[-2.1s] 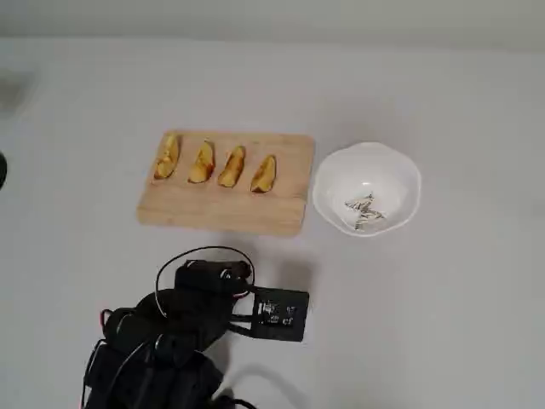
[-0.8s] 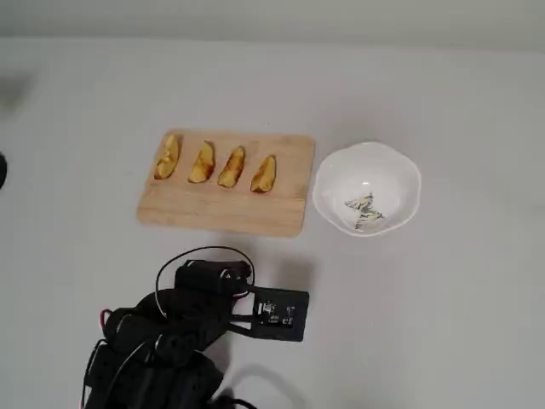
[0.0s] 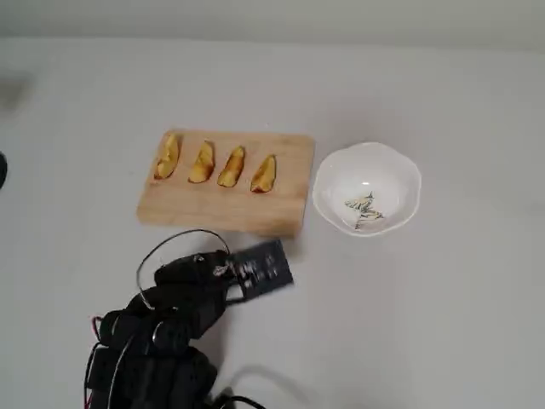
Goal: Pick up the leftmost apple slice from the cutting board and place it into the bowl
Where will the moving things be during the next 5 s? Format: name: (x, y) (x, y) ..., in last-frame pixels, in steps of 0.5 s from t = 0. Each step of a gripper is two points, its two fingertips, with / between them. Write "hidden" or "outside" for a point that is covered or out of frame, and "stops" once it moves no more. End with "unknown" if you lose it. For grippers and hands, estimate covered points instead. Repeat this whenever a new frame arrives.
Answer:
apple slice: (168, 156) (168, 156) (168, 156) (168, 156) (168, 157) (162, 151) (146, 133) (130, 116) (278, 135) (372, 195) (363, 211)
black robot gripper: (202, 288)/(204, 293) (176, 244)/(181, 249) (159, 172)/(173, 181) (157, 157)/(178, 168) (158, 156)/(180, 167) (153, 150)/(175, 164) (138, 132)/(156, 146) (123, 114)/(138, 128) (272, 130)/(276, 147) (373, 177)/(368, 201) (353, 161)/(348, 184)

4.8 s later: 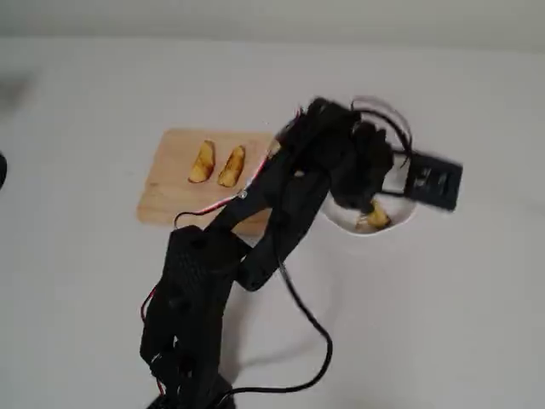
apple slice: (368, 210) (355, 212) stops
black robot gripper: (374, 179)/(366, 210) (321, 133)/(321, 143) (171, 168)/(180, 185) (110, 233)/(118, 250) (184, 268)/(186, 276) (197, 285)/(199, 291) (198, 285)/(200, 291) (199, 285)/(200, 291) (199, 285)/(201, 291) (199, 294)/(200, 299) (193, 285)/(195, 291)

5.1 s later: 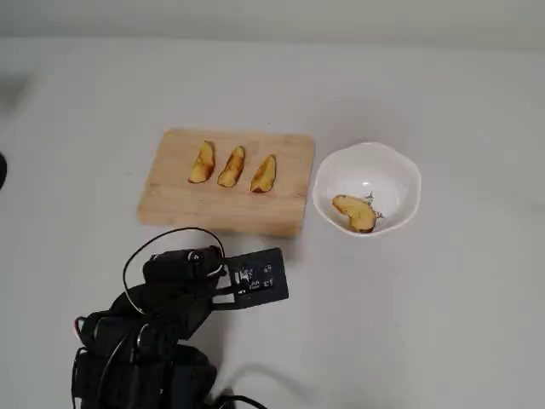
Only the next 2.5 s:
black robot gripper: (192, 283)/(193, 289) (193, 291)/(195, 297) (197, 296)/(198, 301) stops

